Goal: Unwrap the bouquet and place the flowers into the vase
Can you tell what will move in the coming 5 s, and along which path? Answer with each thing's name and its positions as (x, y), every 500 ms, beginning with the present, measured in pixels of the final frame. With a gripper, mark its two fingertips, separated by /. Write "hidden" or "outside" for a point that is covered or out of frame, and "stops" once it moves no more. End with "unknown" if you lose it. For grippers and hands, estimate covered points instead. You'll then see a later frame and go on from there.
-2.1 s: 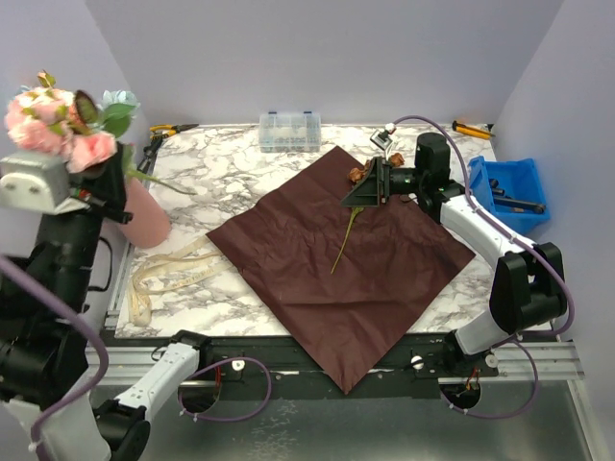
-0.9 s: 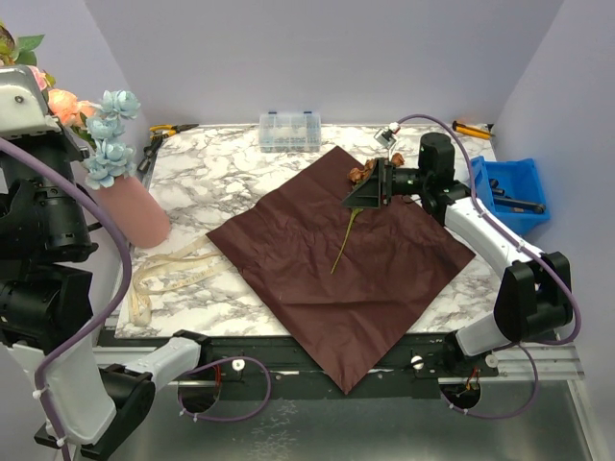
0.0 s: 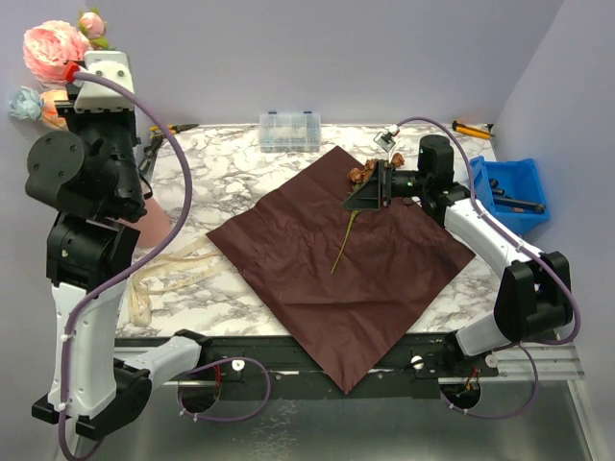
pink flower stem: (73, 65) (86, 64) (46, 82) (25, 115) (32, 123) (40, 126) (41, 129) (41, 131) stops
brown rose stem: (363, 194) (363, 194) (363, 194) (363, 194) (363, 194) (363, 194) (363, 194) (362, 191) (359, 186) (357, 181) (336, 160)
robot's left gripper: (94, 84)/(99, 84) (111, 82)/(116, 82) (56, 99)/(60, 98) (48, 133)/(53, 131) (42, 160)/(87, 144) (59, 184)/(106, 169) (117, 205)/(159, 200) (132, 212)/(170, 207) (134, 210)/(171, 205) (139, 207)/(175, 203) (174, 199)/(203, 204)
robot's right gripper: (342, 205)/(345, 202) (342, 205)/(345, 202) (342, 205)/(345, 203) (341, 206)/(344, 204) (341, 209)/(345, 208) (341, 207)/(354, 206) (355, 208)/(371, 209) (351, 199)/(367, 202) (346, 204)/(360, 205) (356, 205)/(356, 205) (350, 180)/(350, 180)

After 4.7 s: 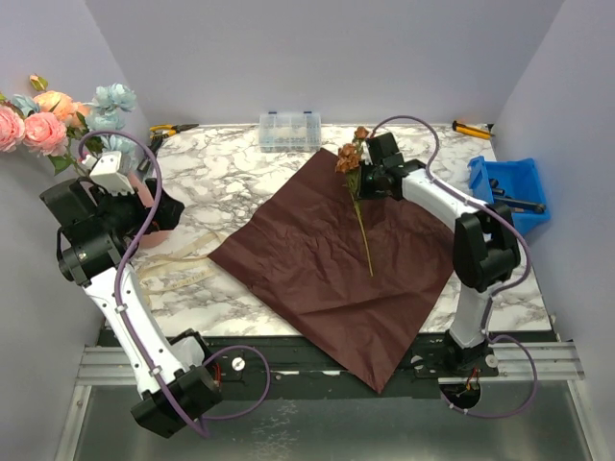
brown rose stem: (356, 179) (323, 147) (302, 148) (300, 163) (290, 178) (267, 177) (143, 163) (73, 137) (58, 120) (60, 109) (63, 99)
robot's left gripper: (148, 205)/(183, 203) (196, 195)/(217, 207) (249, 186)/(260, 196) (270, 164)/(278, 171) (290, 163)/(290, 163) (268, 167)/(268, 167) (146, 169)/(146, 169) (67, 142)/(68, 142) (51, 119)/(52, 119) (43, 104)/(44, 104) (59, 103)/(59, 103)
robot's right gripper: (357, 197)/(357, 197) (336, 173)/(336, 173) (321, 188)/(321, 188) (318, 200)/(318, 200) (309, 215)/(309, 215) (320, 226)/(316, 210) (322, 226)/(322, 208) stops

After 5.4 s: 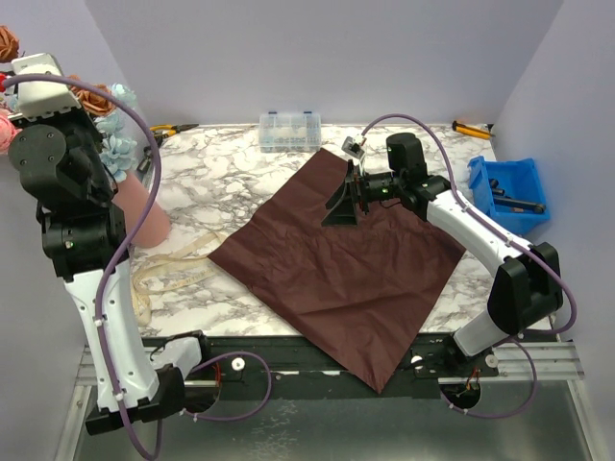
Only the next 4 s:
pink flower stem: (40, 134) (40, 134) (40, 134) (40, 134) (37, 149) (35, 154) stops
brown rose stem: (60, 94) (58, 96) (61, 112) (63, 129) (65, 135) (66, 139) stops
robot's left gripper: (55, 93)/(56, 93) (47, 93)/(47, 93) (40, 118)/(41, 118) (60, 137)/(63, 136) (56, 153)/(84, 145) (59, 163)/(103, 153) (80, 179)/(128, 172) (167, 201)/(203, 208) (258, 206)/(286, 222)
robot's right gripper: (322, 222)/(326, 206) (323, 224)/(327, 208) (324, 223)/(328, 208) (324, 224)/(328, 208) (324, 224)/(328, 208) (324, 224)/(328, 208) (326, 224)/(329, 207) (348, 220)/(355, 203) (381, 225)/(395, 211)

